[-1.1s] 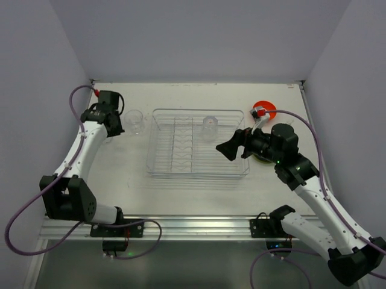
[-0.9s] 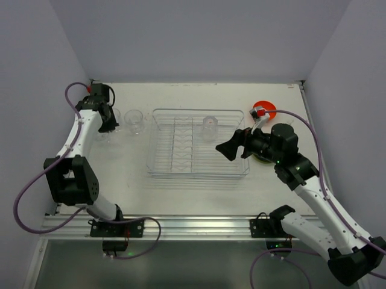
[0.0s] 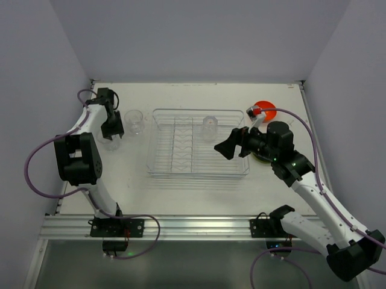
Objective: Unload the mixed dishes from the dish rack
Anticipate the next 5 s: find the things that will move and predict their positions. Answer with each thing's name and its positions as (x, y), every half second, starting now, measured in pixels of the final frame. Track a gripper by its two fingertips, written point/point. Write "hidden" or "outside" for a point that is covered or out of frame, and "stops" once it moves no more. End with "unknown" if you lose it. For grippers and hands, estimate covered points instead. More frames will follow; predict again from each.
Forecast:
clear drinking glass: (209, 128) (209, 128) (209, 128) (209, 128) (209, 128) (210, 128) (214, 131) (211, 132) (197, 141) (193, 141) (187, 139)
robot's left gripper: (113, 139)/(121, 137) (96, 125)/(118, 118) (109, 138)/(131, 134) (114, 143)/(136, 140) (116, 144)/(138, 141) (118, 144)/(139, 142) (120, 144)/(141, 142) (149, 145)/(163, 146) (168, 144)/(171, 149) (178, 148)/(176, 152) (180, 147)/(178, 149)
robot's right gripper: (215, 146)/(231, 140) (217, 143)/(233, 138) (214, 127)/(234, 129) (206, 121)/(227, 122) (203, 121)/(222, 121) (204, 125)/(220, 124) (209, 128)/(225, 127) (202, 130)/(217, 128) (198, 142)/(206, 135) (197, 143)/(201, 134) (191, 146)/(193, 136)

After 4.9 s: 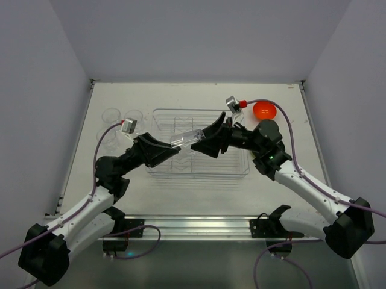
clear drinking glass: (187, 139) (186, 141) (157, 135) (128, 129) (127, 132) (127, 137) (130, 144) stops
robot's left gripper: (180, 147)/(178, 149) (179, 149)/(179, 149) (174, 134)/(174, 134) (138, 125)/(138, 125) (137, 128)/(137, 128) (136, 135)/(136, 135) (139, 144)/(139, 144) (133, 144)/(144, 144) (113, 121)/(137, 119) (90, 138)/(115, 133) (72, 153)/(98, 144)
robot's right gripper: (192, 146)/(194, 136) (190, 147)/(192, 137) (193, 147)/(203, 138) (209, 145)/(225, 136) (215, 153)/(231, 142) (217, 153)/(233, 142) (216, 154)/(233, 143) (216, 154)/(232, 143) (215, 155)/(230, 144) (244, 137)/(266, 132) (268, 147)/(294, 147)

